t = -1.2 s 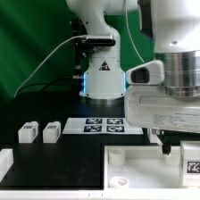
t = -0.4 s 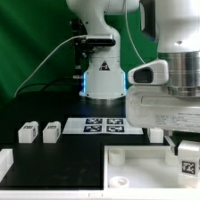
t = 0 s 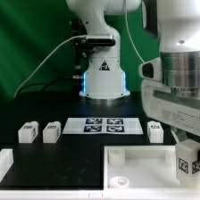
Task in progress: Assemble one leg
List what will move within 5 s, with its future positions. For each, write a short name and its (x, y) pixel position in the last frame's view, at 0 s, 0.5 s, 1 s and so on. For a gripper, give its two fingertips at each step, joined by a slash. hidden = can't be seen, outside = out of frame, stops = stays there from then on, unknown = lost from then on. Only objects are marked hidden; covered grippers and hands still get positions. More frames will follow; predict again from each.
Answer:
white table leg with tags: (189, 164) (191, 166) (191, 166) stops
gripper: (189, 153)/outside (193, 153)/outside (175, 154)/outside (174, 157)/outside (183, 158)/outside (193, 157)/outside outside outside outside outside outside

